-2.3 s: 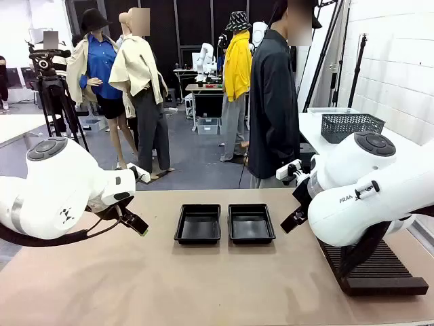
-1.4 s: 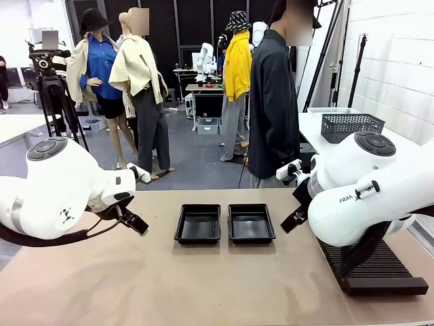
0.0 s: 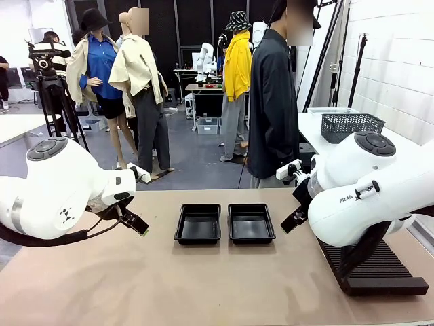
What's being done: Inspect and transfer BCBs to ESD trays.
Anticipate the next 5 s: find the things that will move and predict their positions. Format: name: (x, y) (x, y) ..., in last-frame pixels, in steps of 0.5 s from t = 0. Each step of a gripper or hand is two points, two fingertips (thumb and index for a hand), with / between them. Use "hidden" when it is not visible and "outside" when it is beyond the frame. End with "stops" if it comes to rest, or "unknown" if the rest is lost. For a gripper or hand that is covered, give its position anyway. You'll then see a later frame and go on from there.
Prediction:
green circuit board: hidden hidden hidden hidden hidden hidden (359, 101) (353, 87) stops
hand on the left: (292, 173)/(289, 180) (291, 171)/(288, 178) (290, 170)/(286, 176) (330, 115)/(330, 123) (353, 126)/(355, 132) (355, 115)/(357, 120) (358, 104)/(359, 109) (354, 88)/(355, 92) stops
hand on the right: outside outside outside outside outside outside outside (328, 88)/(332, 90) (340, 84)/(345, 87) (342, 84)/(348, 86) (344, 83)/(349, 85)
robot's left gripper: (145, 233)/(123, 220) (150, 212)/(129, 204) (126, 181)/(113, 187) (78, 165)/(74, 184) (21, 175)/(27, 197) outside/(6, 212) outside/(3, 216) stops
robot's right gripper: (306, 215)/(285, 230) (307, 200)/(284, 209) (309, 179)/(292, 171) (346, 167)/(347, 148) (401, 180)/(420, 158) (415, 188)/outside (415, 193)/outside stops

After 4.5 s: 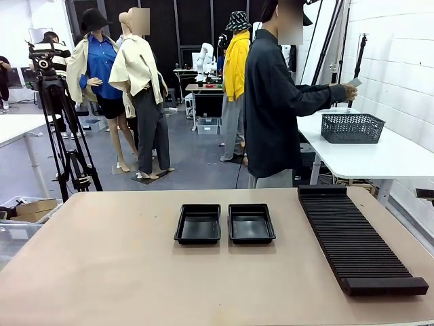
green circuit board: (353, 84) (352, 85) (351, 86) (350, 88) (350, 88) (347, 86) (346, 87) (333, 96) (304, 126) (287, 163) (331, 203)
hand on the left: (353, 86)/(357, 90) (352, 87)/(356, 90) (351, 87)/(355, 90) (348, 89)/(352, 93) (345, 92)/(349, 96) (343, 87)/(348, 91) (342, 88)/(347, 91) (331, 94)/(333, 98) (300, 120)/(303, 127) (280, 153)/(285, 163) (324, 194)/(331, 202)
hand on the right: (342, 84)/(348, 86) (344, 83)/(349, 85) (346, 83)/(351, 83) (347, 84)/(352, 84) (346, 87)/(351, 86) (340, 84)/(344, 82) (336, 86)/(341, 87) outside outside (300, 146)/(298, 156) outside

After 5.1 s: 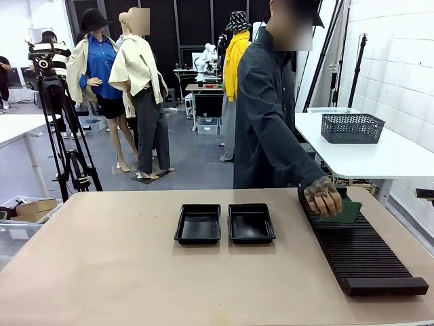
green circuit board: (340, 211) (343, 214) (345, 217) stops
hand on the left: (333, 202)/(340, 210) (338, 206)/(346, 215) (342, 210)/(351, 220) (332, 165)/(340, 170) (318, 117)/(327, 119) (250, 175)/(246, 181) (252, 173)/(250, 179) (264, 173)/(263, 180) (303, 160)/(301, 166) (340, 126)/(337, 134) outside
robot's right gripper: (416, 193)/outside (416, 193)/outside (416, 193)/outside (416, 193)/outside (416, 193)/outside (408, 186)/(423, 165) (385, 176)/(385, 163) (370, 183)/(366, 180) (360, 186)/(361, 193) (358, 189)/(368, 201) (350, 191)/(364, 205)

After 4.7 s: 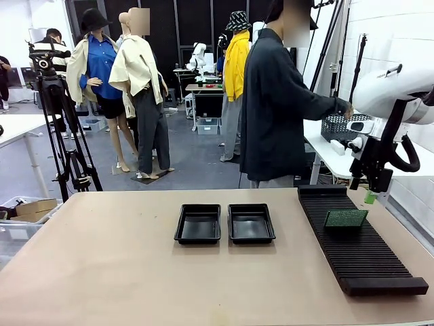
green circuit board: (346, 218) (346, 218) (346, 218) (346, 218) (346, 218) (344, 216) (343, 216) (344, 216) (343, 209) (339, 199) (325, 192)
hand on the left: (352, 112)/(349, 120) outside outside outside (361, 85)/(363, 90) (360, 87)/(363, 91) (360, 88)/(364, 91) (360, 88)/(365, 91) (360, 87)/(365, 90) outside outside
robot's right gripper: (354, 190)/(368, 203) (350, 193)/(363, 208) (346, 203)/(359, 218) (342, 201)/(353, 217) (342, 205)/(351, 219) (342, 211)/(346, 216) (345, 216)/(345, 216) (345, 216)/(345, 216) (344, 207)/(345, 208) (341, 197)/(341, 197) (326, 195)/(326, 196)

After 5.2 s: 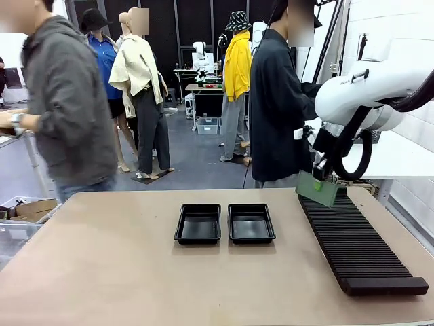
green circuit board: (317, 188) (300, 185) (274, 186) (249, 188) (227, 190) (218, 196) (208, 208) (202, 218) (199, 219) stops
robot's right gripper: (318, 189)/(317, 189) (299, 184)/(298, 184) (266, 182)/(265, 182) (244, 182)/(243, 182) (225, 191)/(225, 191) (218, 194)/(217, 194) (208, 207)/(207, 206) (199, 217)/(199, 217) stops

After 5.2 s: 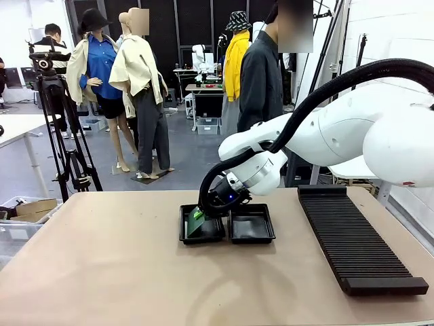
robot's right gripper: (197, 218)/(195, 216) (203, 218)/(188, 208) (219, 216)/(195, 205) (220, 217)/(195, 206) (220, 217)/(195, 206) (220, 217)/(195, 206) (220, 217)/(195, 206) (220, 216)/(195, 204) (222, 198)/(197, 185) (253, 184)/(231, 165) (291, 183)/(274, 160)

